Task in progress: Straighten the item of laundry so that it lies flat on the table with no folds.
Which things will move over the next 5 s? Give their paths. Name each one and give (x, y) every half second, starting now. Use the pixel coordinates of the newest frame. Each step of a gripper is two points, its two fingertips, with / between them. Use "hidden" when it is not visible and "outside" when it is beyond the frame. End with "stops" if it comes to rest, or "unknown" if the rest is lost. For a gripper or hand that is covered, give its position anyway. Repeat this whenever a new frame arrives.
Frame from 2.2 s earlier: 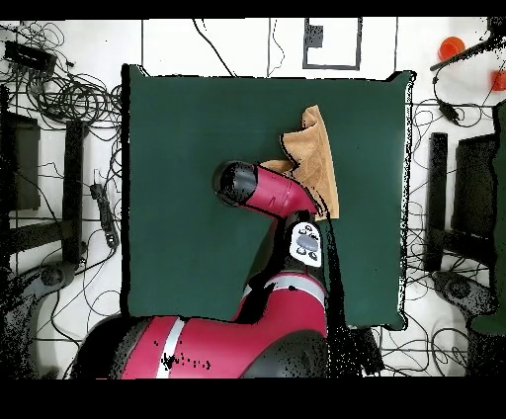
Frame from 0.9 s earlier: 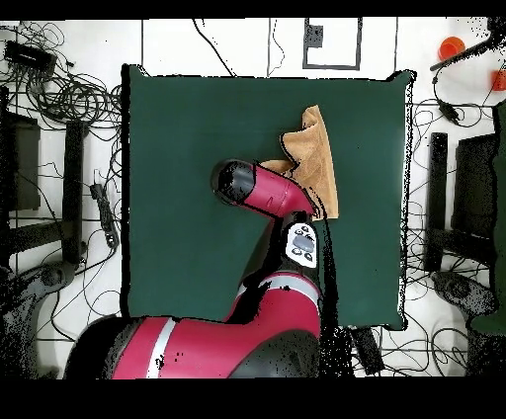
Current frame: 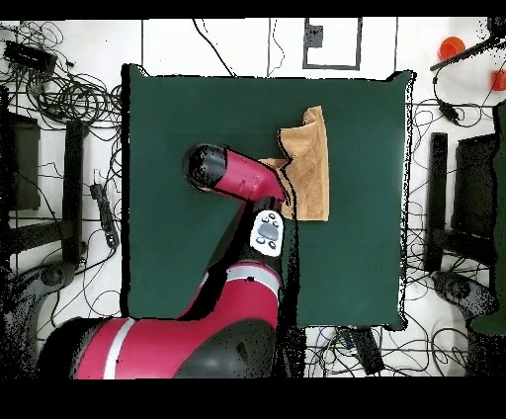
gripper: (220, 167)/(220, 167) (201, 169)/(201, 169) (213, 174)/(213, 174) (222, 177)/(225, 178) (220, 173)/(233, 181) (220, 171)/(233, 180) (220, 171)/(233, 179) (221, 171)/(233, 179) (226, 173)/(239, 181) (239, 173)/(252, 181) (244, 174)/(250, 178)

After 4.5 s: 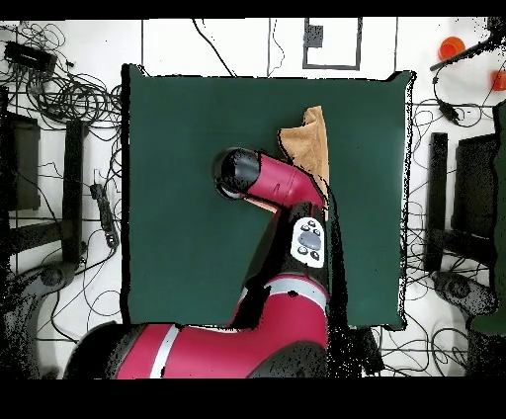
gripper: (239, 173)/(252, 181) (244, 174)/(250, 178) (247, 176)/(247, 176) (242, 173)/(253, 180) (240, 173)/(254, 180) (241, 174)/(254, 181) (242, 174)/(255, 181) (242, 174)/(255, 181) (243, 172)/(256, 180) (249, 176)/(250, 176) (250, 176)/(250, 176)

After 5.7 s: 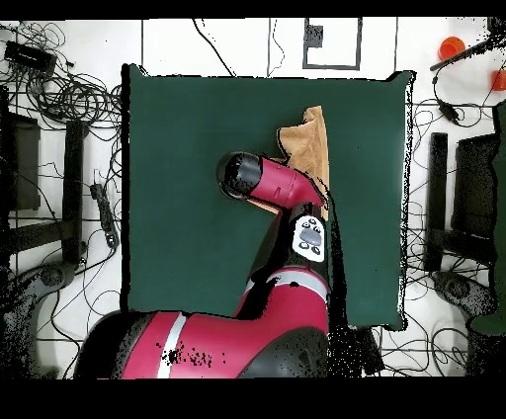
tan towel: (291, 172) (291, 172) (288, 170) (283, 167) (276, 162) (270, 158) (270, 157) (268, 157) (264, 155) (258, 154) (257, 153)
gripper: (250, 175)/(250, 175) (249, 175)/(249, 175) (246, 173)/(246, 173) (237, 170)/(237, 170) (227, 164)/(227, 164) (215, 156)/(215, 156) (214, 156)/(214, 156) (212, 155)/(212, 155) (205, 153)/(205, 153) (198, 151)/(198, 151) (196, 145)/(196, 145)

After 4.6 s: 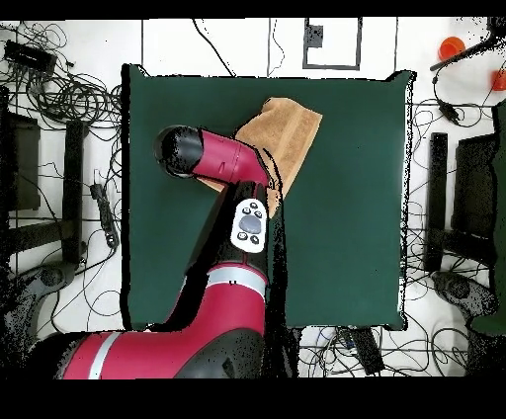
gripper: (197, 150)/(197, 150) (196, 144)/(196, 144) (189, 141)/(202, 148) (189, 140)/(203, 148) (193, 139)/(207, 148) (209, 134)/(223, 143) (228, 128)/(243, 138) (239, 139)/(253, 148) (257, 155)/(271, 163) (272, 169)/(286, 176) (269, 169)/(284, 175)

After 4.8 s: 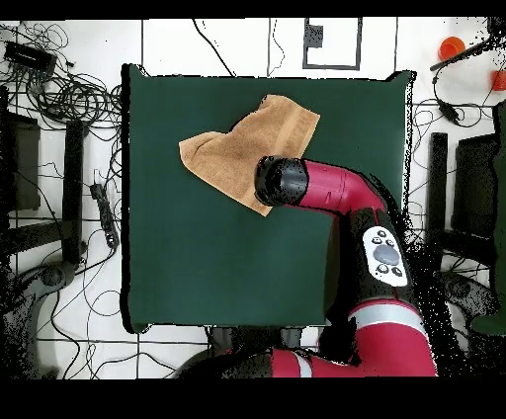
gripper: (274, 170)/(288, 176) (264, 169)/(279, 175) (253, 171)/(268, 175) (250, 169)/(265, 173) (251, 167)/(267, 171) (250, 173)/(265, 175) (248, 174)/(264, 175) (248, 171)/(264, 170) (252, 166)/(268, 162) (257, 166)/(273, 162) (258, 166)/(274, 162)

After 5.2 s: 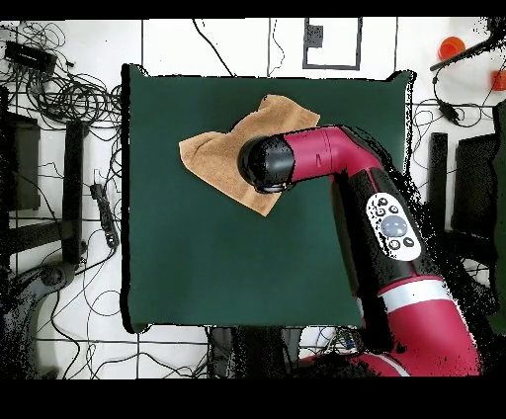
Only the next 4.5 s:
gripper: (258, 166)/(274, 162) (256, 166)/(271, 161) (255, 168)/(271, 163) (260, 170)/(276, 166) (262, 173)/(277, 168) (266, 176)/(282, 171) (273, 177)/(289, 174) (273, 177)/(288, 174) (271, 176)/(287, 172) (267, 175)/(283, 172)

